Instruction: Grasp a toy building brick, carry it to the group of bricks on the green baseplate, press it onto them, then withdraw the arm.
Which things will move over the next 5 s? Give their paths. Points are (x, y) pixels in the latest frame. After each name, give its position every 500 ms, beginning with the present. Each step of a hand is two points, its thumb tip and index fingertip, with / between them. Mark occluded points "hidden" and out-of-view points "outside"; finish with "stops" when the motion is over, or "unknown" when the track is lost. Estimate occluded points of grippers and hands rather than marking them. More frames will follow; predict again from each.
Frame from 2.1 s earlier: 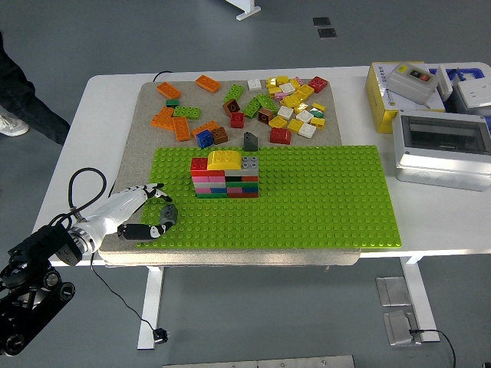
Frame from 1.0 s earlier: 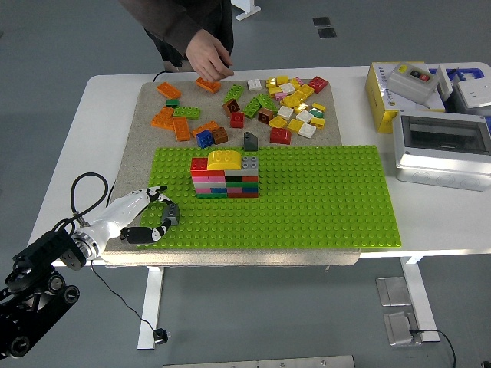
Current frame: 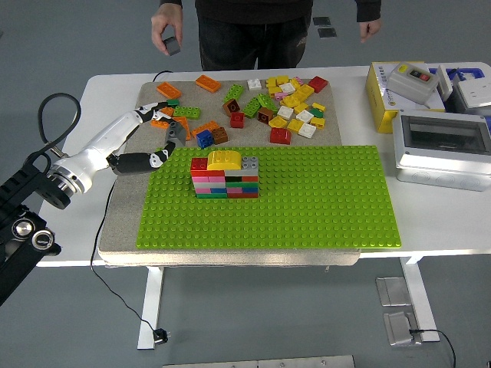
dark grey sloped brick: (176, 135) (213, 136) (218, 146) (221, 152) (222, 152) (222, 151) (223, 152) (223, 152) stops
dark grey sloped brick: (172, 46) (147, 115) (151, 183) (169, 195) (182, 106) (213, 48) (228, 38) (234, 37) stops
white and black robot hand: (173, 143)/(174, 123) (209, 143)/(213, 123) (216, 154)/(218, 133) (220, 160)/(221, 139) (222, 161)/(222, 140) (222, 160)/(221, 139) (223, 161)/(222, 140) (224, 161)/(222, 140) (225, 162)/(222, 140) (226, 162)/(224, 140) (227, 163)/(227, 139)
human hand on the left: (180, 44)/(167, 54) (149, 107)/(141, 121) (154, 174)/(146, 191) (168, 185)/(165, 202) (184, 97)/(177, 111) (213, 39)/(212, 53) (228, 28)/(230, 43) (233, 28)/(236, 42) stops
human hand on the right: (362, 41)/(368, 37) (292, 18)/(298, 15) outside outside outside (278, 26)/(283, 25) (286, 35)/(292, 32) stops

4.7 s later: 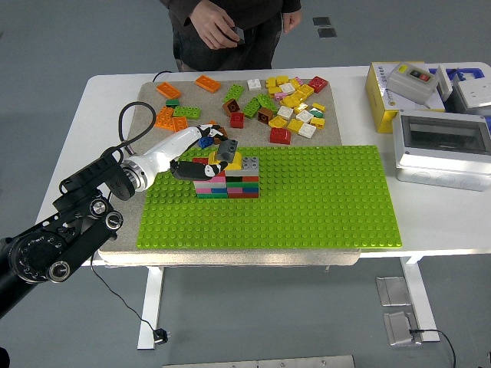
dark grey sloped brick: (236, 36) (235, 36) (235, 36) (235, 37) (227, 39) (228, 40) stops
white and black robot hand: (227, 163)/(227, 139) (227, 163)/(226, 139) (226, 159)/(226, 136) (233, 161)/(228, 132) (241, 158)/(235, 121) (256, 166)/(250, 134) (254, 166)/(247, 138) (252, 169)/(244, 142) (250, 169)/(242, 144) stops
human hand on the left: (235, 26)/(239, 40) (232, 26)/(237, 40) (232, 26)/(238, 40) (233, 27)/(238, 40) (225, 29)/(229, 43) (226, 30)/(230, 44) stops

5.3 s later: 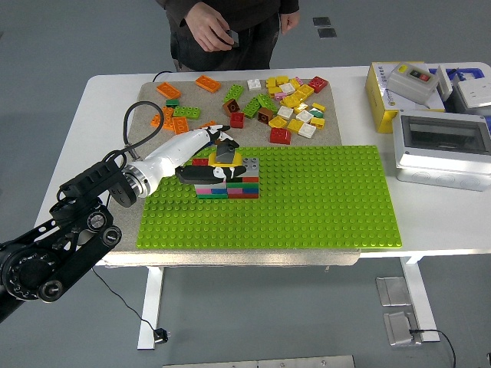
dark grey sloped brick: (231, 38) (230, 39) (230, 38) (230, 38) (229, 53) (228, 113) (223, 121) stops
white and black robot hand: (246, 169)/(239, 146) (245, 166)/(237, 144) (243, 165)/(236, 144) (242, 164)/(235, 143) (242, 162)/(235, 143) (242, 162)/(235, 143) (242, 161)/(235, 144) (241, 161)/(234, 144) (240, 162)/(234, 144) (240, 163)/(235, 145) (245, 159)/(239, 142)
human hand on the left: (229, 29)/(233, 43) (229, 29)/(232, 44) (229, 29)/(233, 43) (228, 29)/(233, 43) (228, 43)/(230, 56) (201, 80)/(194, 88) (125, 31)/(120, 33) (80, 38)/(76, 44) outside outside outside
human hand on the right: (283, 33)/(288, 30) (282, 34)/(288, 31) (282, 33)/(288, 30) (283, 34)/(288, 31) (281, 33)/(286, 30) (275, 30)/(280, 29) (267, 35)/(274, 35) outside outside outside outside

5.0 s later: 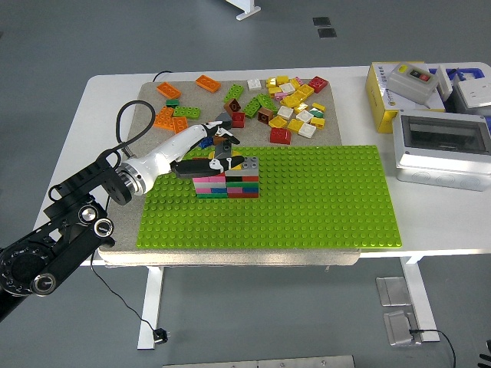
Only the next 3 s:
white and black robot hand: (245, 159)/(239, 142) (229, 149)/(223, 128) (178, 157)/(173, 133) (159, 183)/(152, 165) (157, 189)/(151, 173) stops

